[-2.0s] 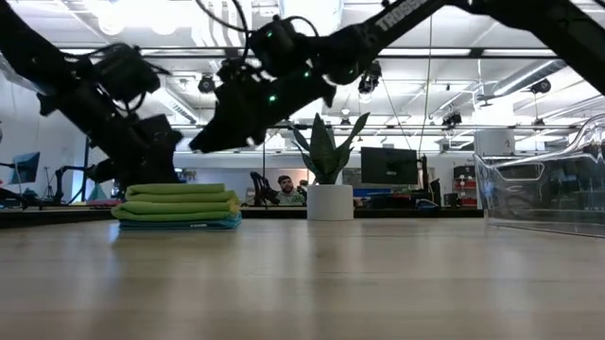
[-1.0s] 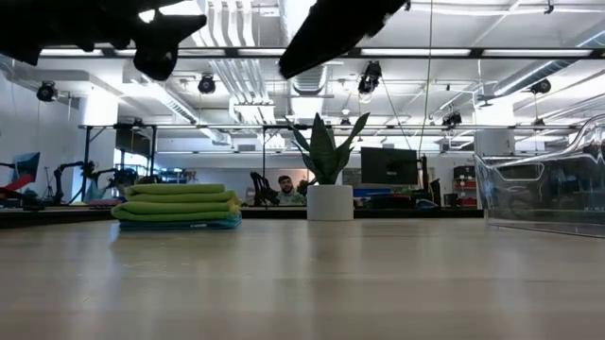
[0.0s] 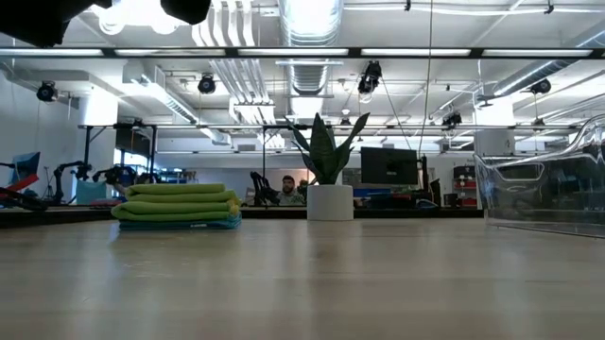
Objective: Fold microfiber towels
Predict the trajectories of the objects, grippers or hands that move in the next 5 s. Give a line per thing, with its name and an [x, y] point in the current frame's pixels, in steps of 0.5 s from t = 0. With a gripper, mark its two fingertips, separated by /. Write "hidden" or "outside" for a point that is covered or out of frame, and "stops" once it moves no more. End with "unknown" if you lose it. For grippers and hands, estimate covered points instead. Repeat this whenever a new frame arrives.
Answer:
orange microfiber towel: hidden hidden hidden hidden hidden [510, 151] [428, 191] [381, 220] [392, 225] [402, 229] [402, 231]
robot's left gripper: outside outside outside outside outside outside outside [220, 72]/[196, 46] [223, 76]/[201, 51] [224, 74]/[201, 51] [231, 120]/[212, 107]
robot's right gripper: outside outside outside outside outside outside outside [383, 151]/[384, 149] [373, 150]/[380, 157] [420, 172]/[416, 155] [397, 191]/[394, 174]

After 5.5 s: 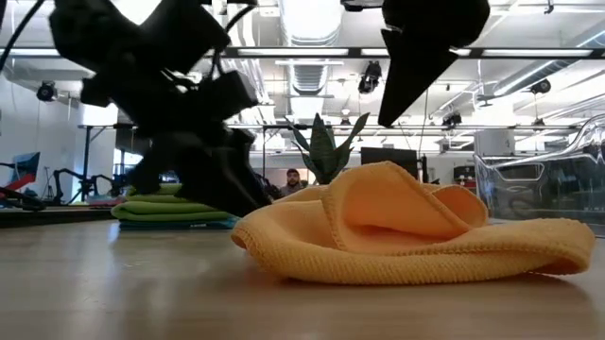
orange microfiber towel: [402, 232] [395, 229] [353, 212] [296, 196] [298, 209] [310, 218] [321, 226] [321, 231] [321, 231] [325, 231] [326, 219]
robot's left gripper: [267, 209]/[259, 218] [282, 232]/[281, 235] [264, 80]/[264, 80] [240, 42]/[239, 42] [253, 58]/[253, 58] [223, 75]/[223, 74] [190, 133]/[178, 123] [66, 201]/[43, 177] [135, 201]/[112, 199] [162, 237]/[161, 238] [169, 153]/[169, 153]
robot's right gripper: [383, 125]/[385, 120] [397, 118]/[396, 115] [395, 97]/[395, 100] [288, 43]/[306, 50] [259, 79]/[275, 85] [277, 104]/[279, 104] [281, 99]/[283, 100] [269, 101]/[270, 102] [216, 145]/[228, 147] [212, 158]/[220, 163] [376, 284]/[363, 266]

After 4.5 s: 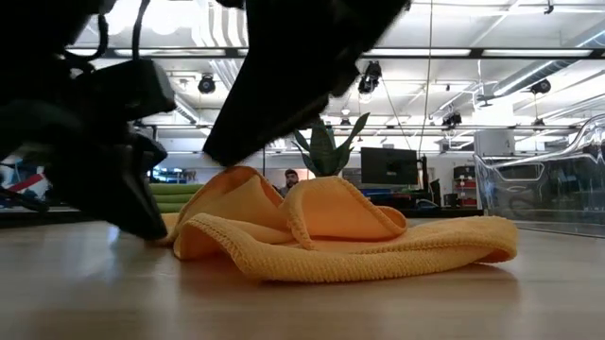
orange microfiber towel: [325, 231] [326, 219] [326, 207] [324, 192] [322, 177] [301, 177] [262, 193] [269, 191] [255, 194] [261, 192] [257, 196]
robot's left gripper: [162, 237]/[161, 238] [169, 153]/[169, 153] [193, 119]/[193, 119] [189, 119]/[189, 119] outside outside outside outside outside outside [188, 9]/[188, 9]
robot's right gripper: [212, 158]/[220, 163] [376, 284]/[363, 266] [316, 127]/[311, 134] [372, 265]/[361, 251] [381, 26]/[381, 26] [418, 1]/[418, 2] [420, 94]/[420, 91] [441, 205]/[421, 191] [437, 238]/[412, 222] [416, 229]/[407, 224] [401, 182]/[401, 182]

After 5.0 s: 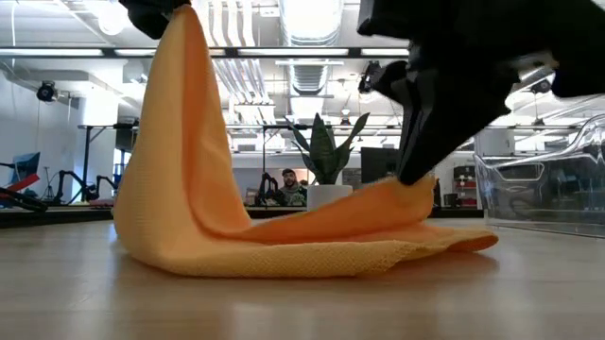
orange microfiber towel: [257, 196] [301, 174] [336, 151] [329, 148] [326, 177] [347, 187] [361, 202] [364, 223] [366, 228] [337, 231] [290, 232]
robot's left gripper: [188, 9]/[188, 9] [188, 9]/[188, 9] outside [175, 41]/[175, 41] [0, 86]/[0, 86] [113, 60]/[113, 60] [186, 140]/[186, 140] [199, 166]/[199, 166] [211, 193]/[211, 193] [125, 248]/[125, 248] [90, 182]/[90, 182]
robot's right gripper: [401, 182]/[401, 182] [404, 87]/[404, 87] [401, 26]/[401, 26] [485, 80]/[485, 80] outside outside [576, 161]/[576, 161] [551, 180]/[551, 180] [536, 188]/[536, 188] [505, 201]/[505, 201] [470, 194]/[470, 194]

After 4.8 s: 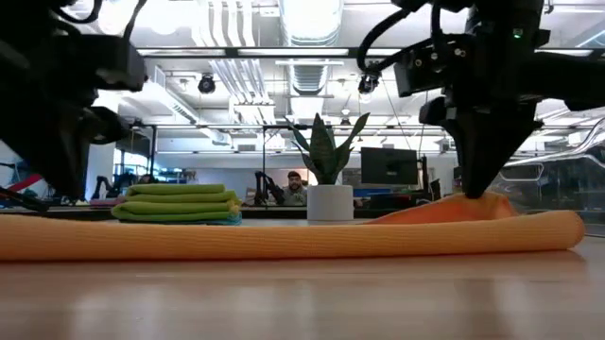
orange microfiber towel: [288, 233] [293, 230] [291, 231] [291, 232] [286, 232] [275, 231] [264, 226] [253, 220] [256, 230] [252, 232] [251, 234]
robot's left gripper: [75, 200]/[75, 200] [113, 171]/[113, 171] [114, 214]/[106, 213] [107, 236]/[95, 237] [97, 227]/[92, 227] [82, 203]/[82, 203] [74, 188]/[74, 188] [81, 148]/[81, 148] [92, 186]/[92, 186] [80, 185]/[80, 185] [76, 210]/[76, 210]
robot's right gripper: [471, 197]/[471, 197] [466, 174]/[466, 174] [467, 186]/[467, 186] [467, 185]/[467, 185] [467, 186]/[467, 186] [470, 188]/[470, 188] [463, 186]/[463, 186] [446, 184]/[446, 184] [436, 195]/[436, 195] [430, 206]/[430, 206] [421, 213]/[420, 213]

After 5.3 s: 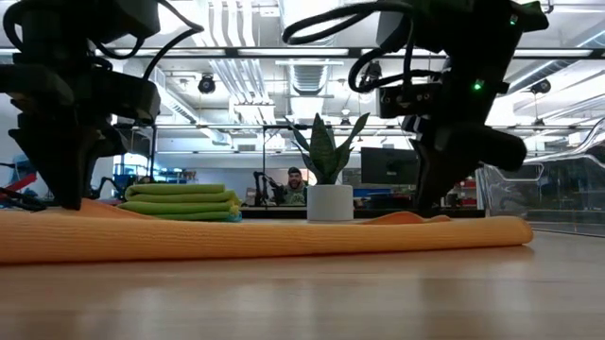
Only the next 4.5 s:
orange microfiber towel: [251, 236] [251, 236] [251, 236] [245, 235] [235, 234] [231, 234] stops
robot's left gripper: [76, 209]/[76, 209] [76, 209]/[76, 209] [75, 209]/[75, 209] [66, 198]/[66, 198] [56, 212]/[56, 212] [68, 216]/[68, 216] [67, 206]/[62, 207] [153, 137]/[144, 128] [105, 228]/[83, 210] [192, 182]/[182, 169]
robot's right gripper: [420, 210]/[418, 207] [435, 220]/[427, 214] [439, 231]/[432, 226] [442, 202]/[442, 202] [418, 222]/[418, 222] [404, 212]/[402, 208] [388, 190]/[390, 183] [360, 148]/[360, 152] [439, 241]/[425, 231] [433, 196]/[420, 189]

